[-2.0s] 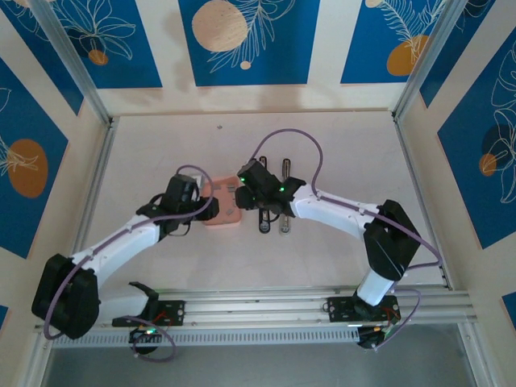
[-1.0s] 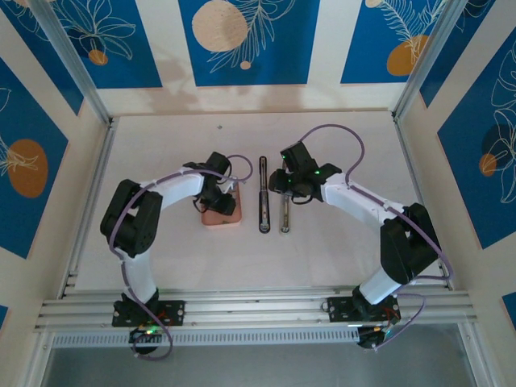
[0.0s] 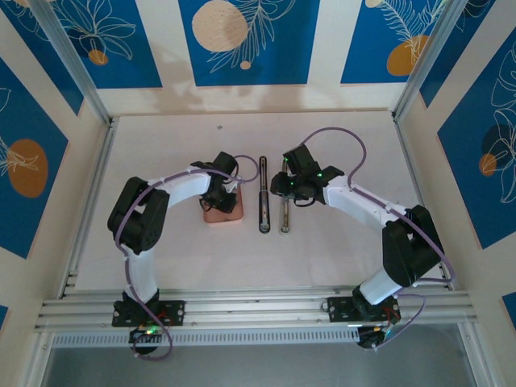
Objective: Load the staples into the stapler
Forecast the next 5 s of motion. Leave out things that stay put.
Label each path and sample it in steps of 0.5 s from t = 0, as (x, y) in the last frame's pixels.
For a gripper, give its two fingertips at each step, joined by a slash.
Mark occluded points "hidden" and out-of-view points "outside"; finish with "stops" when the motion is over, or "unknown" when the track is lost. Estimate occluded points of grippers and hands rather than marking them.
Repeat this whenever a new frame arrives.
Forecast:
robot's left gripper: (225, 208)/(230, 210) (225, 204)/(228, 205) (237, 205)/(241, 207) (260, 247)/(264, 249) (269, 252)/(275, 258) (256, 239)/(269, 247) (215, 226)/(229, 229) (207, 225)/(221, 227) (203, 225)/(217, 226) stops
robot's right gripper: (276, 187)/(285, 189) (276, 184)/(285, 186) (283, 192)/(292, 195) (302, 212)/(311, 215) (309, 220)/(318, 224) (304, 231)/(313, 234) (281, 250)/(292, 253) (264, 251)/(276, 253) (262, 250)/(272, 252) (263, 251)/(272, 252) (265, 253)/(272, 253)

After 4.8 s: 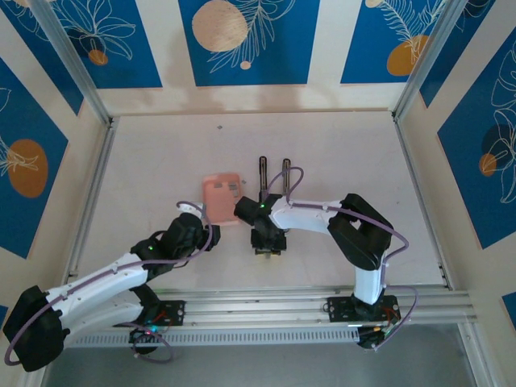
robot's left gripper: (201, 226)/(216, 227) (201, 227)/(215, 228) (203, 226)/(217, 228) (220, 223)/(232, 226) (227, 222)/(239, 227) (230, 220)/(241, 224) (230, 220)/(241, 225) (230, 221)/(242, 225) (230, 217)/(242, 222) (220, 214)/(233, 216) (220, 210)/(233, 212)
robot's right gripper: (264, 253)/(272, 253) (266, 252)/(271, 252) (272, 244)/(275, 244) (284, 213)/(288, 213) (286, 215)/(289, 215) (285, 216)/(289, 216) (286, 219)/(290, 219) (284, 223)/(292, 222) (285, 195)/(302, 196) (280, 179)/(295, 178) (281, 178)/(287, 177)

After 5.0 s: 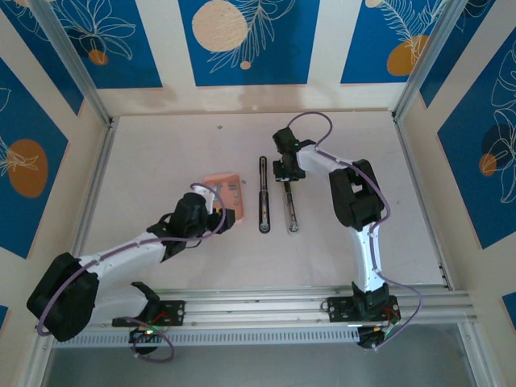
beige and black stapler: (289, 198) (298, 205) (298, 221) (288, 239) (283, 245) (276, 246) (270, 248) (265, 249) (263, 249) (262, 249) (258, 248)
robot's left gripper: (220, 210)/(233, 212) (225, 208)/(237, 212) (238, 206)/(247, 218) (251, 215)/(254, 231) (257, 226)/(257, 239) (253, 232)/(253, 240) (244, 235)/(244, 243) (240, 238)/(240, 246) (240, 238)/(240, 246) (238, 238)/(238, 246) (243, 234)/(243, 242)
robot's right gripper: (281, 178)/(287, 177) (286, 184)/(291, 182) (275, 203)/(279, 199) (266, 234)/(267, 227) (261, 241)/(261, 235) (261, 236)/(265, 222) (293, 232)/(303, 235) (298, 244)/(304, 250) (293, 245)/(298, 250) (289, 249)/(293, 252) (284, 251)/(287, 253)

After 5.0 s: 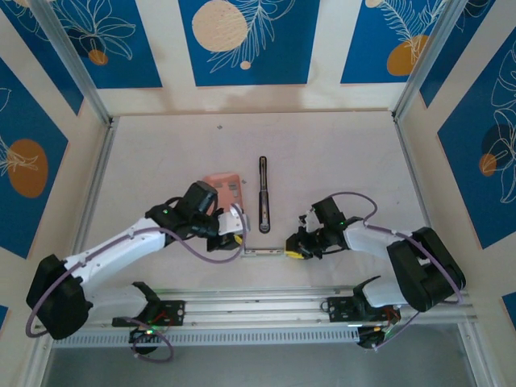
beige and black stapler: (258, 248) (253, 249) (256, 250) (259, 249) (262, 248) (264, 248) (265, 248) (271, 246) (287, 230) (303, 212) (302, 212)
robot's left gripper: (243, 234)/(243, 242) (262, 237)/(263, 245) (274, 239)/(274, 246) (279, 239)/(280, 246) (282, 242)/(283, 248) (284, 242)/(285, 249) (283, 242)/(284, 249) (283, 237)/(287, 243) (295, 214)/(302, 217) (301, 189)/(308, 189) (294, 193)/(305, 192)
robot's right gripper: (284, 251)/(287, 253) (271, 251)/(274, 252) (274, 246)/(280, 250) (291, 241)/(297, 246) (295, 244)/(302, 249) (297, 243)/(304, 249) (299, 245)/(306, 250) (304, 240)/(311, 246) (314, 235)/(321, 241) stops

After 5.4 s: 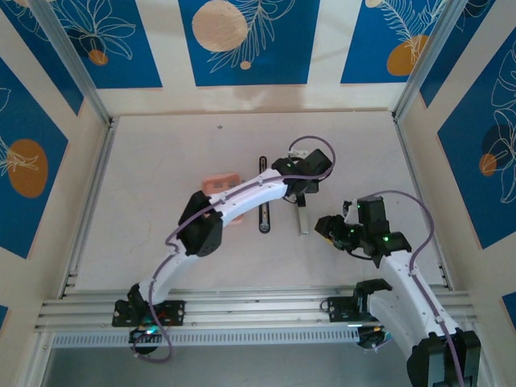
black stapler: (264, 195) (264, 195) (264, 195) (264, 195) (268, 195) (270, 206) (266, 221) (260, 235) (262, 240) (262, 244) (256, 244)
robot's left gripper: (290, 182)/(309, 181) (245, 182)/(266, 181) (203, 196)/(224, 195) (187, 200)/(207, 197) (186, 201)/(206, 198) (191, 197)/(210, 199) (213, 198)/(222, 208) (221, 216)/(224, 231) (223, 221)/(224, 237) (221, 220)/(223, 236) (226, 225)/(226, 238)
robot's right gripper: (315, 227)/(322, 233) (294, 218)/(307, 221) (262, 190)/(278, 189) (257, 182)/(271, 179) (261, 182)/(267, 181) (263, 195)/(268, 193) (251, 212)/(255, 209) (242, 230)/(244, 225) (242, 236)/(243, 230) (244, 240)/(245, 234) (238, 243)/(238, 237)

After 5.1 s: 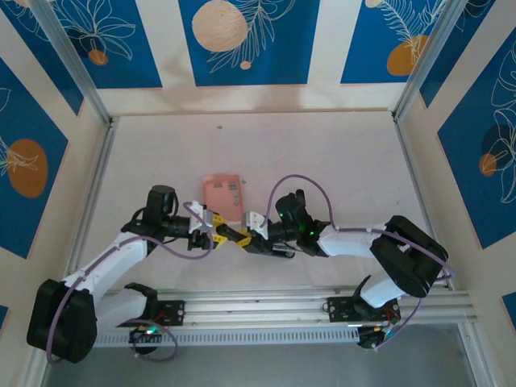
black stapler: (255, 244) (248, 243) (241, 241) (233, 240) (231, 239) (233, 239) (236, 239) (241, 239) (244, 238) (250, 236) (259, 231)
robot's left gripper: (227, 225)/(226, 238) (227, 230)/(226, 238) (218, 229)/(219, 237) (210, 229)/(211, 237) (211, 229)/(211, 237) (220, 231)/(220, 240) (238, 232)/(238, 240) (253, 230)/(253, 237) (261, 232)/(261, 239) (265, 233)/(265, 239) (268, 212)/(273, 217)
robot's right gripper: (237, 243)/(237, 237) (234, 243)/(234, 237) (242, 230)/(247, 218) (254, 232)/(262, 232) (256, 238)/(264, 239) (257, 241)/(261, 242) (253, 241)/(257, 242) (259, 239)/(264, 241) (276, 234)/(282, 236) (282, 230)/(288, 233) (297, 220)/(303, 223)

